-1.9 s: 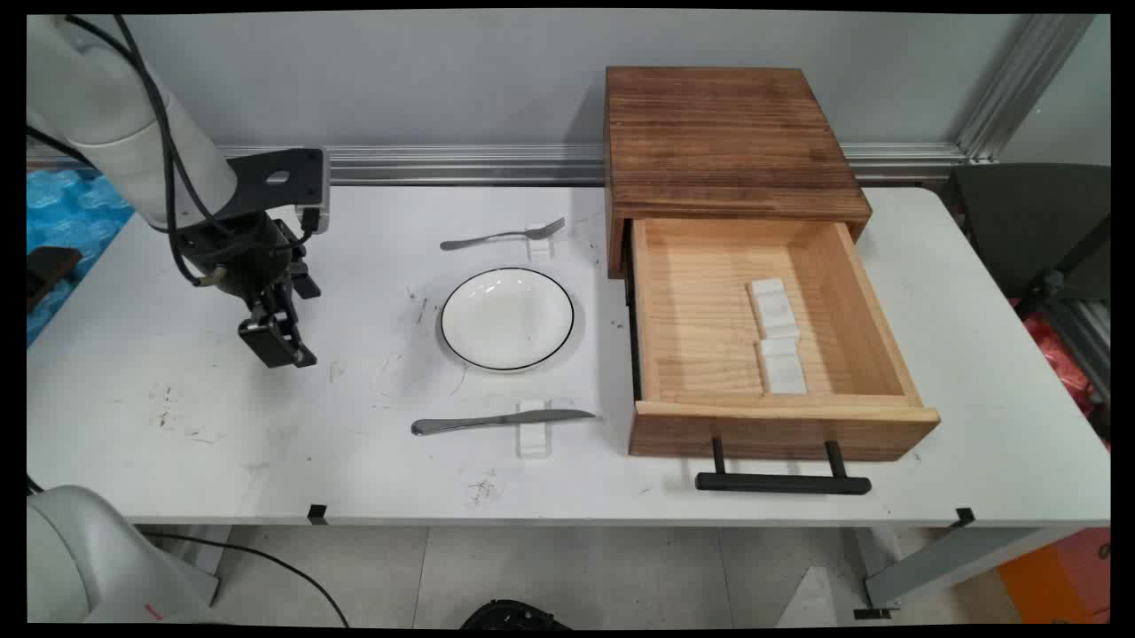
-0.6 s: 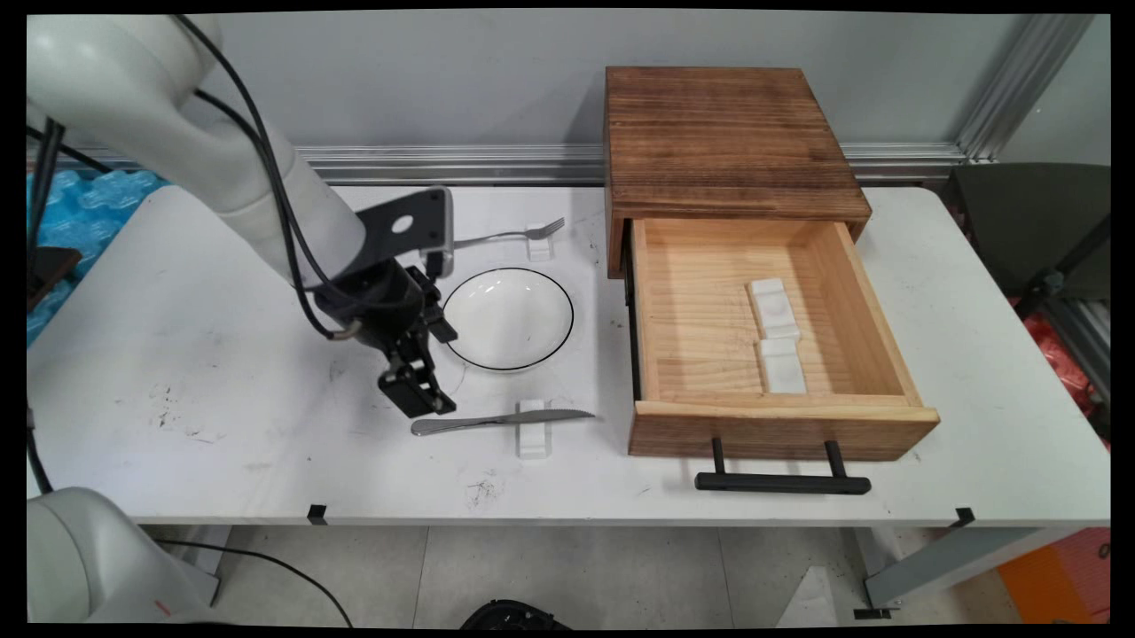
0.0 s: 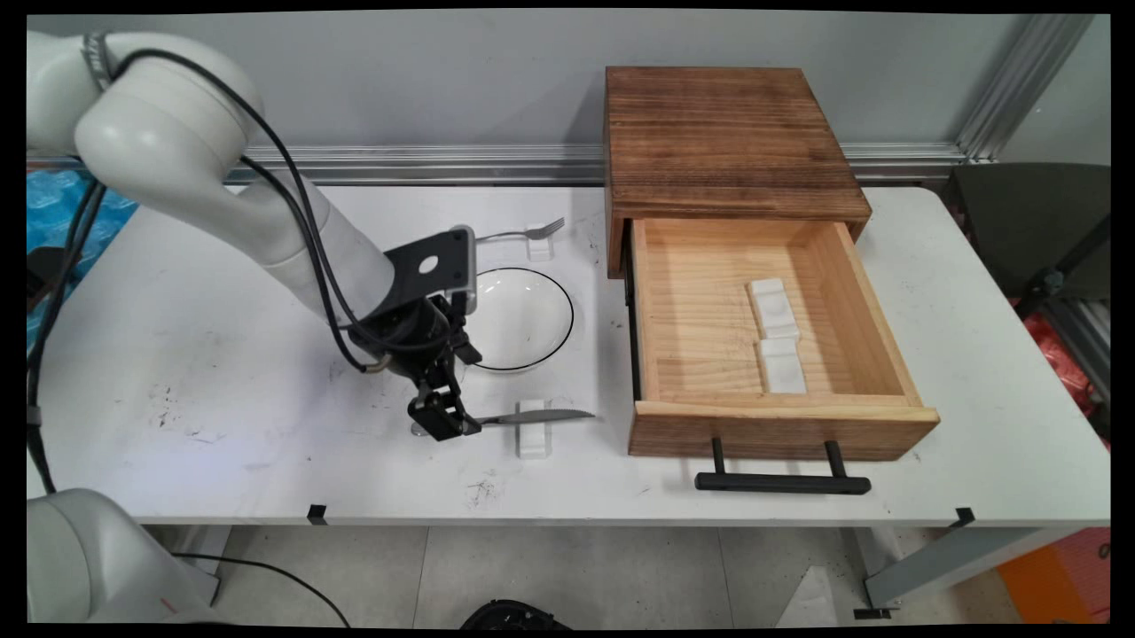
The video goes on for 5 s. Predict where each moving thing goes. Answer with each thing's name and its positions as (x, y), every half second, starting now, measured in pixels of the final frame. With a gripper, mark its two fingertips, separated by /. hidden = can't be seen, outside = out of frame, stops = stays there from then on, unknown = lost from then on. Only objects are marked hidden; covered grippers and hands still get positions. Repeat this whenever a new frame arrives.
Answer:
table knife: (504, 418) (504, 418) (504, 418) (504, 418) (504, 418) (501, 416) (499, 408) (509, 376) (518, 343) (563, 304) (659, 271)
black gripper: (472, 429)/(475, 358) (476, 438)/(478, 369) (484, 443)/(486, 374) (486, 445)/(488, 380) (489, 440)/(490, 393) (489, 424)/(489, 413) (486, 415)/(486, 404) (495, 383)/(495, 372) (503, 350)/(503, 340) (547, 312)/(546, 300) (642, 281)/(640, 268)

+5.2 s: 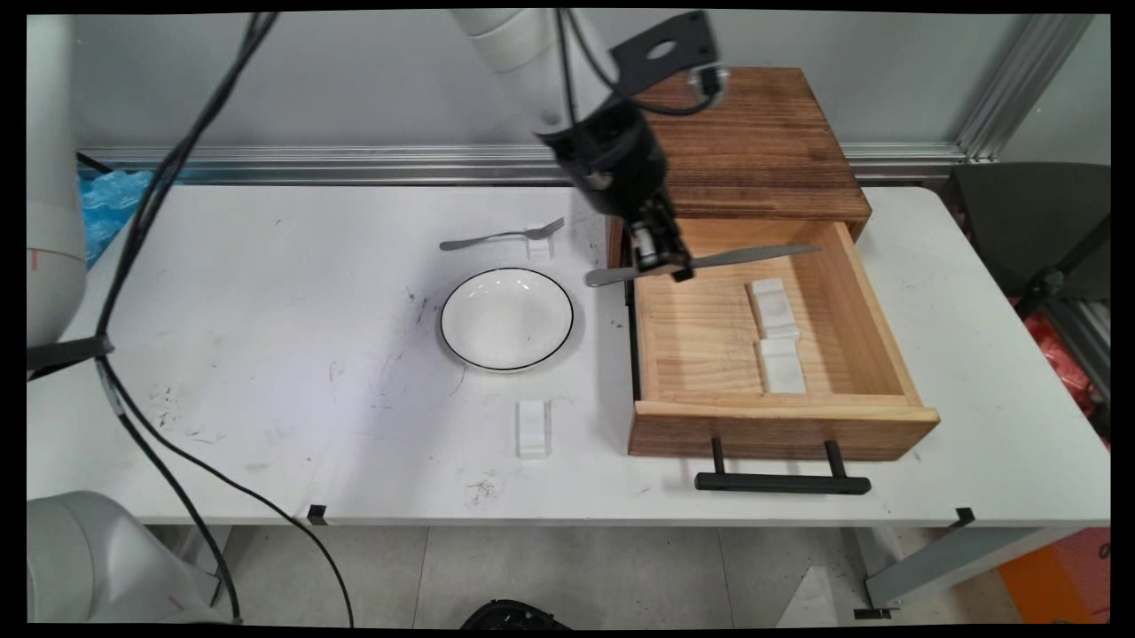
table knife: (701, 262) (784, 266) (813, 284) (800, 306) (775, 326) (763, 339) (765, 343) (767, 348) (766, 355) stops
black gripper: (683, 273)/(681, 260) (762, 277)/(760, 266) (791, 295)/(789, 283) (779, 316)/(778, 304) (757, 335)/(755, 324) (745, 348)/(743, 338) (747, 353)/(746, 342) (750, 358)/(748, 347) (749, 364)/(747, 353) stops

